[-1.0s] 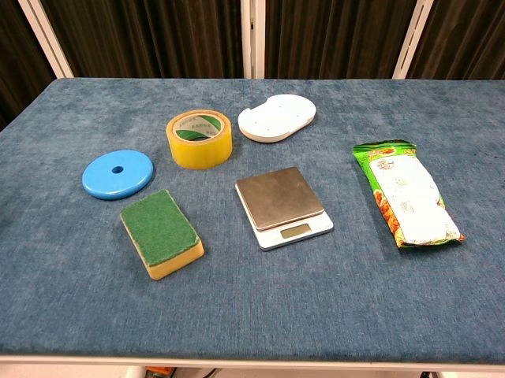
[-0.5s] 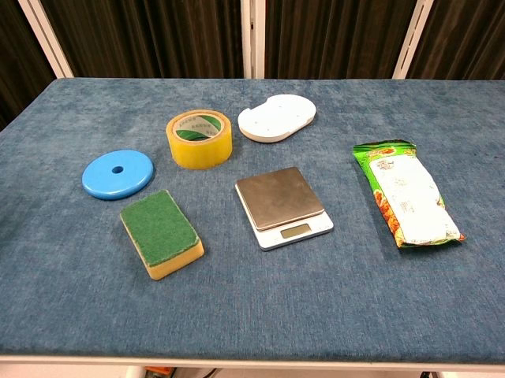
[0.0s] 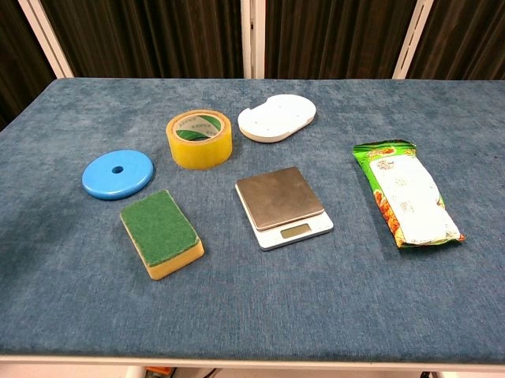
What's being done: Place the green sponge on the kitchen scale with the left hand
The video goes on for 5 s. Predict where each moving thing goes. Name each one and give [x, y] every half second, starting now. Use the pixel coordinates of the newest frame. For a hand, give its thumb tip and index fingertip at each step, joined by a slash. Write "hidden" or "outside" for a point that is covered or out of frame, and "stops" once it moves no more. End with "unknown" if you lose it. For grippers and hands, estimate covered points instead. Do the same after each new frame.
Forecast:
left robot hand: outside [43, 254]/[127, 150] [166, 279]/[247, 193] [201, 290]/[258, 249] [218, 289]/[233, 284] [221, 284]/[225, 287] [219, 281]/[222, 283] [221, 283]/[224, 286] [221, 281]/[225, 284] [205, 260]/[227, 240] [165, 278]/[214, 186]

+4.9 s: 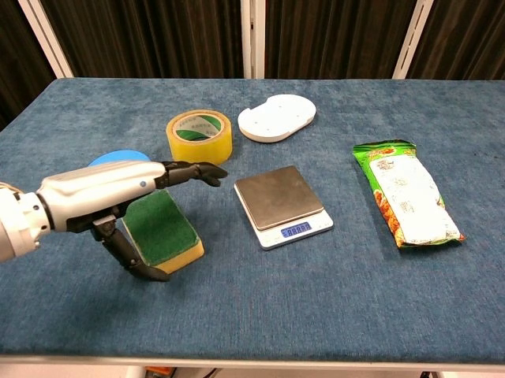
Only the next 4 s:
green and yellow sponge: [162, 234] [162, 234] [163, 231] [189, 213] [265, 192] [285, 186] [288, 185] [290, 192] [290, 192]
left robot hand: [168, 279]/[219, 185] [151, 276]/[196, 187] [148, 266]/[191, 219] [174, 246]/[217, 196] [252, 224]/[294, 179] [273, 215]/[308, 172] [279, 217]/[319, 167] [275, 216]/[322, 150] [108, 147]/[136, 61]

